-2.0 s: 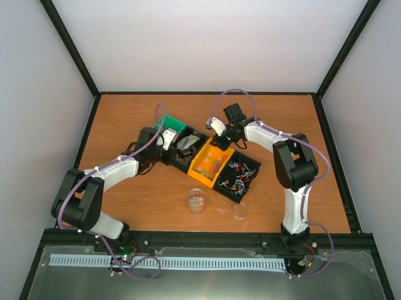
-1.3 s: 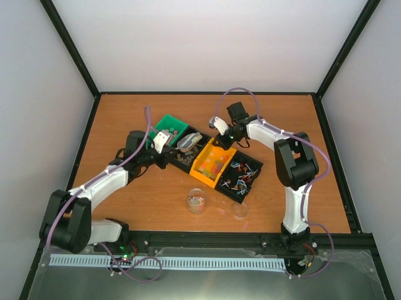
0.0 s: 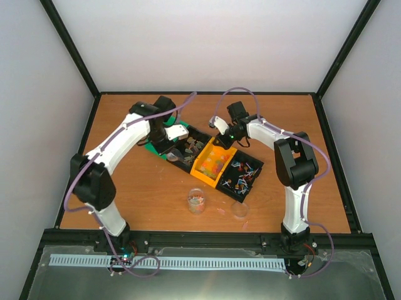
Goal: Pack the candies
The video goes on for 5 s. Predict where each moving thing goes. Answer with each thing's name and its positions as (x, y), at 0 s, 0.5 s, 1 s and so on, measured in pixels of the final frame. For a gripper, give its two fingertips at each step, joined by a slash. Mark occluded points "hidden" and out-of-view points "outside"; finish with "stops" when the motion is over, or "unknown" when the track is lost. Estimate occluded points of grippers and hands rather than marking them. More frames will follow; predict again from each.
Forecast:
metal scoop: (173, 154) (176, 153) (181, 148) (193, 146) (194, 148) (190, 151) (186, 148) (180, 148) (176, 150) (179, 143) (178, 138)
green candy bin: (167, 137) (167, 137) (169, 136) (172, 133) (173, 133) (173, 133) (173, 133) (173, 133) (173, 134) (177, 130) (183, 127)
black bin of tan candies: (189, 149) (189, 149) (190, 149) (193, 147) (194, 147) (194, 148) (194, 148) (194, 148) (194, 147) (198, 142) (203, 140)
yellow candy bin: (213, 163) (213, 163) (214, 162) (216, 161) (217, 161) (217, 162) (217, 162) (217, 162) (217, 161) (221, 155) (225, 156)
black bin of lollipops: (239, 176) (239, 176) (240, 176) (241, 176) (242, 176) (242, 176) (242, 176) (242, 177) (243, 176) (247, 171) (250, 173)
robot's left gripper: (167, 151)/(168, 152) (172, 151)/(173, 152) (179, 147)/(180, 148) (186, 149)/(187, 150) (189, 151)/(190, 152) (181, 157)/(182, 158) (177, 158)/(178, 159) (169, 146)/(170, 148) (167, 150)/(167, 151) (169, 142)/(170, 144) (170, 140)/(171, 141)
robot's right gripper: (214, 144)/(215, 142) (214, 144)/(215, 142) (214, 144)/(215, 142) (218, 143)/(220, 141) (218, 144)/(219, 142) (218, 144)/(219, 142) (218, 144)/(219, 142) (218, 144)/(219, 142) (217, 147)/(219, 145) (221, 144)/(222, 143) (227, 144)/(228, 144)

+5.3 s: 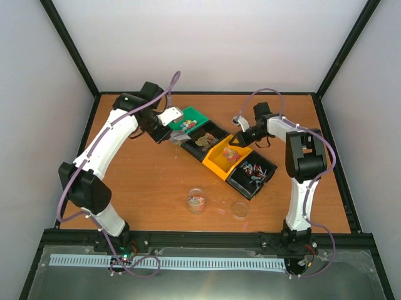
metal scoop: (177, 136) (182, 146) (184, 144) (191, 143) (200, 142) (201, 145) (204, 147) (205, 148) (198, 148) (190, 148) (180, 156)
black bin of tan candies: (206, 140) (202, 142) (199, 142) (200, 143) (200, 143) (201, 144) (205, 146) (209, 146) stops
black bin of lollipops: (251, 174) (245, 176) (243, 177) (243, 177) (243, 177) (245, 179) (251, 178) (256, 178) stops
robot's left gripper: (168, 137)/(169, 138) (177, 143)/(178, 145) (179, 142)/(179, 144) (187, 142)/(188, 144) (191, 146)/(192, 147) (194, 150)/(195, 151) (197, 154)/(198, 155) (195, 155)/(196, 156) (193, 154)/(193, 155) (188, 150)/(189, 152) (162, 160)/(162, 162)
robot's right gripper: (229, 144)/(230, 143) (225, 143)/(227, 143) (223, 144)/(224, 143) (223, 144)/(224, 143) (224, 145)/(225, 144) (224, 146)/(225, 145) (230, 146)/(231, 145) (234, 146)/(235, 145) (236, 148)/(242, 142) (234, 146)/(247, 135) (234, 136)/(247, 123)

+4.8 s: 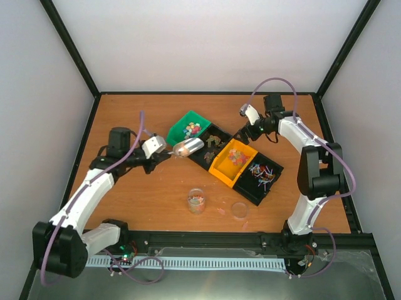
metal scoop: (185, 148) (174, 173) (173, 182) (171, 192) (173, 191) (174, 189) (169, 179) (159, 165) (149, 150) (142, 148) (142, 150)
robot's left gripper: (169, 153)/(170, 155) (156, 177)/(156, 179) (150, 190)/(150, 192) (155, 189)/(155, 191) (161, 187)/(161, 189) (161, 183)/(161, 185) (155, 170)/(155, 172) (137, 151)/(139, 152) (138, 147)/(139, 147) (136, 161)/(141, 162) (127, 139)/(147, 146)
robot's right gripper: (234, 138)/(247, 125) (233, 134)/(245, 121) (231, 137)/(243, 126) (231, 140)/(243, 129) (231, 141)/(243, 130) (231, 141)/(243, 130) (232, 141)/(244, 130) (238, 141)/(251, 125) (240, 151)/(251, 136) (240, 153)/(250, 137) (241, 184)/(244, 167)

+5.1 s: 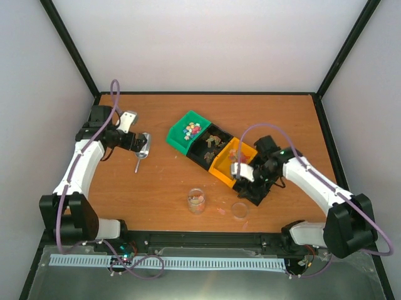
clear round lid: (240, 210) (240, 210) (240, 210) (240, 210) (236, 205) (226, 188) (209, 186) (200, 190) (197, 192) stops
robot's left gripper: (126, 134)/(146, 141) (126, 127)/(147, 134) (127, 132)/(148, 140) (126, 134)/(147, 141) (126, 134)/(147, 141) (127, 136)/(147, 143) (129, 140)/(148, 146) (129, 142)/(149, 147) (130, 145)/(149, 150) stops
robot's right gripper: (239, 196)/(239, 182) (239, 210)/(235, 190) (245, 218)/(237, 196) (244, 218)/(236, 199) (240, 211)/(234, 197) (229, 193)/(224, 177) (213, 195)/(208, 179) (204, 199)/(200, 182) (201, 201)/(197, 184) (200, 205)/(194, 187) (199, 207)/(193, 183)

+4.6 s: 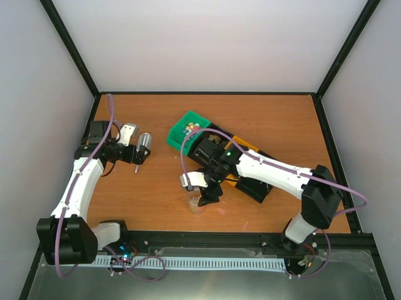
robot's left gripper: (130, 147)/(149, 152) (132, 148)/(151, 155) (156, 164)/(164, 176) (180, 183)/(184, 193) (187, 185)/(192, 193) (185, 184)/(190, 193) (191, 179)/(196, 196) (193, 181)/(198, 200) (186, 171)/(191, 194) (188, 185)/(189, 206) (194, 194)/(192, 206)
robot's right gripper: (200, 206)/(194, 187) (198, 204)/(192, 179) (215, 175)/(222, 152) (220, 184)/(229, 163) (218, 191)/(225, 170) (214, 197)/(219, 174) (211, 208)/(214, 185) (207, 209)/(210, 186) (204, 211)/(206, 187) (199, 214)/(200, 191) (194, 209)/(194, 188)

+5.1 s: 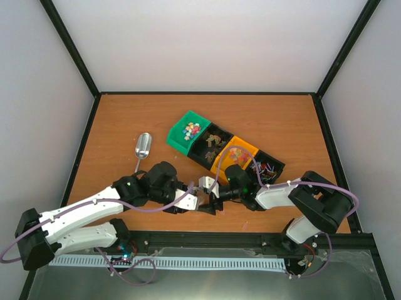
clear round lid: (195, 194) (195, 194) (195, 194) (196, 188) stops
clear candy jar: (196, 199) (196, 199) (196, 199) (196, 194) stops
robot's left gripper: (196, 197)/(194, 209) (194, 194)/(192, 202) (181, 189)/(179, 206) (187, 182)/(192, 205) (195, 179)/(200, 198) (195, 179)/(200, 200) (196, 182)/(198, 199) (194, 186)/(195, 203) (192, 181)/(197, 197) (195, 188)/(194, 205) (194, 179)/(197, 196)
robot's right gripper: (194, 209)/(194, 189) (194, 207)/(194, 191) (194, 207)/(194, 191) (193, 201)/(195, 186) (192, 200)/(195, 185) (192, 200)/(195, 185) (193, 202)/(195, 186) (197, 208)/(196, 184) (192, 201)/(196, 183) (196, 205)/(194, 191) (197, 202)/(199, 180)

